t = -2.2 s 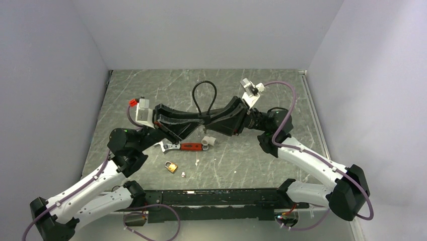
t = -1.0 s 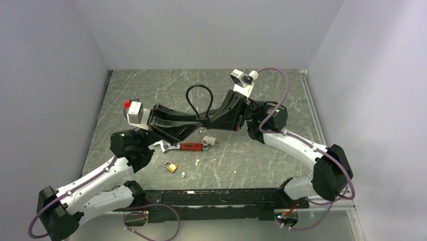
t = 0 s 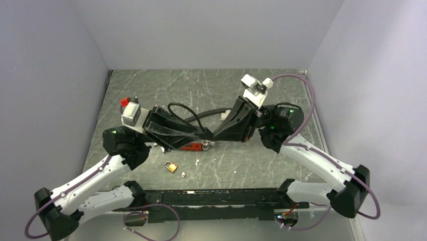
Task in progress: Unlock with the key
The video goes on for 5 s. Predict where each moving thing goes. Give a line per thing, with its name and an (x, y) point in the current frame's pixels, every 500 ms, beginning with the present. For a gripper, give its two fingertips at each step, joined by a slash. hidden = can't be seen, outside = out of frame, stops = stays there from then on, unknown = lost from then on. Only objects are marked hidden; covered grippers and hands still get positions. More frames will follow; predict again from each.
black cable lock: (191, 120) (199, 101) (203, 94) (204, 95) (204, 96) (202, 97) (201, 97) (199, 95) (193, 90) stops
robot's left gripper: (203, 129)/(201, 134) (202, 110)/(203, 114) (203, 108)/(204, 112) (204, 109)/(205, 113) (203, 110)/(203, 114) (203, 112)/(204, 115) (201, 112)/(202, 115) (200, 110)/(201, 113) (196, 106)/(197, 108) stops
robot's right gripper: (210, 138)/(210, 138) (203, 118)/(203, 118) (204, 116)/(204, 116) (202, 118)/(202, 118) (201, 120)/(201, 118) (198, 123)/(199, 119) (200, 123)/(201, 118) (199, 124)/(200, 115) (199, 128)/(202, 119) (199, 121)/(201, 115) (197, 118)/(197, 116)

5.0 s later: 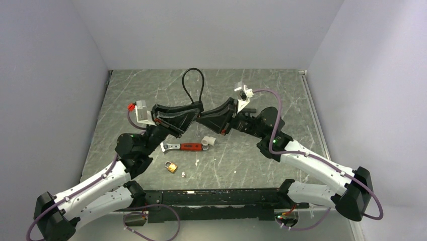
black cable lock: (193, 90) (192, 90) (189, 92) (189, 93) (189, 93) (188, 92) (185, 86) (179, 80) (174, 94) (191, 92) (209, 104)
robot's left gripper: (197, 105)/(198, 108) (196, 106)/(197, 109) (194, 108)/(195, 111) (194, 109)/(195, 111) (194, 109)/(195, 111) (193, 110)/(195, 112) (190, 103)/(192, 105) (184, 97)/(186, 98) (190, 106)/(190, 106) (180, 108)/(195, 120) (162, 119)/(181, 121)
robot's right gripper: (197, 118)/(197, 116) (196, 118)/(196, 117) (195, 120)/(196, 118) (194, 121)/(194, 117) (193, 121)/(193, 117) (193, 118)/(193, 118) (190, 110)/(190, 110) (188, 103)/(188, 103) (189, 113)/(190, 113) (203, 110)/(203, 110) (216, 125)/(217, 125)

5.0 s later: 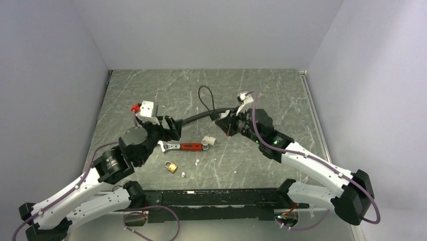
black cable lock: (208, 103) (223, 128) (224, 133) stops
brass padlock: (171, 167) (171, 167) (171, 167) (171, 167) hidden (170, 196) (169, 193) (167, 191) (165, 192) hidden hidden
robot's left gripper: (163, 117)/(182, 119) (150, 148)/(170, 146) (150, 153)/(169, 149) (158, 165)/(173, 159) (165, 167)/(175, 162) (176, 161)/(176, 161) (163, 152)/(176, 147) (128, 143)/(145, 130) (101, 149)/(118, 134) (98, 151)/(117, 138) (99, 150)/(118, 137)
robot's right gripper: (216, 122)/(216, 121) (228, 142)/(228, 142) (226, 142)/(235, 143) (234, 136)/(247, 136) (235, 136)/(248, 137) (229, 137)/(241, 136) (209, 149)/(219, 143) (178, 180)/(186, 168) (165, 194)/(173, 179) (163, 195)/(170, 182) (168, 191)/(172, 184)

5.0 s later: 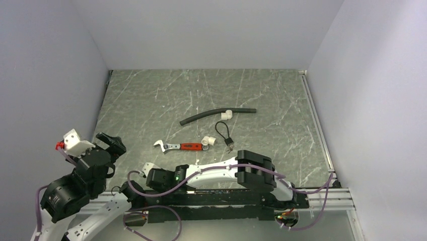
brass padlock: hidden hidden (200, 143) (201, 144) (200, 144) (200, 144) (205, 140) (211, 140) (212, 139) (215, 136) hidden
robot's left gripper: (99, 150)/(118, 137) (107, 148)/(126, 136) (157, 140)/(172, 136) (192, 134)/(200, 134) (199, 137)/(200, 137) (199, 139)/(199, 139) (201, 132)/(201, 132) (213, 130)/(213, 130) (216, 131)/(216, 131) (215, 124)/(219, 134) (180, 140)/(193, 143)
robot's right gripper: (168, 191)/(172, 184) (181, 167)/(185, 161) (199, 148)/(205, 142) (200, 148)/(205, 142) (199, 148)/(204, 142) (194, 151)/(208, 137) (212, 146)/(219, 129) (214, 153)/(212, 140) (209, 146)/(209, 142) (210, 141)/(210, 140) (223, 140)/(224, 140)

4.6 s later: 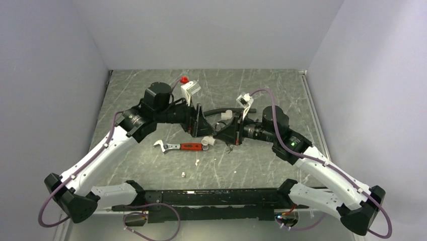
brass padlock: (216, 135) hidden hidden hidden hidden hidden hidden hidden hidden (219, 154) (219, 154)
small silver key: (183, 174) (183, 174) hidden hidden hidden hidden (192, 151) (196, 143) (200, 135) (204, 128) (212, 128)
robot's left gripper: (207, 124)/(216, 132) (174, 150)/(186, 152) (179, 175)/(187, 177) (178, 176)/(183, 177) (181, 176)/(181, 176) (189, 160)/(189, 160) (190, 151)/(190, 151) (192, 141)/(192, 141) (192, 140)/(192, 140) (203, 126)/(203, 126) (210, 128)/(210, 128)
robot's right gripper: (214, 134)/(215, 134) (225, 148)/(226, 148) (225, 149)/(227, 148) (223, 147)/(225, 147) (223, 147)/(224, 147) (212, 150)/(213, 150) (211, 141)/(212, 141) (219, 157)/(220, 157) (213, 155)/(225, 155) (216, 146)/(223, 139) (204, 144)/(211, 134)

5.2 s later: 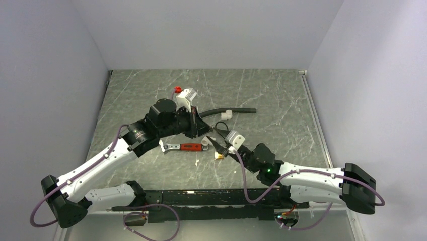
small silver key: (213, 128) (213, 130) (205, 139) (197, 151) (202, 162) (208, 171) (209, 174) (208, 174) (209, 174) (208, 173) (207, 169)
robot's left gripper: (212, 128)/(212, 128) (212, 129)/(212, 129) (202, 131)/(214, 135) (181, 136)/(189, 147) (184, 152)/(190, 160) (199, 160)/(202, 168) (206, 164)/(206, 171) (207, 168)/(206, 172) (208, 171)/(207, 174) (207, 171)/(207, 171) (205, 169)/(205, 169)
robot's right gripper: (206, 136)/(212, 128) (211, 131)/(211, 131) (209, 134)/(209, 134) (198, 151)/(198, 150) (205, 162)/(205, 162) (212, 175)/(212, 175) (212, 178)/(212, 178) (212, 177)/(212, 177) (212, 177)/(212, 177) (212, 177)/(212, 177) (212, 169)/(217, 162)

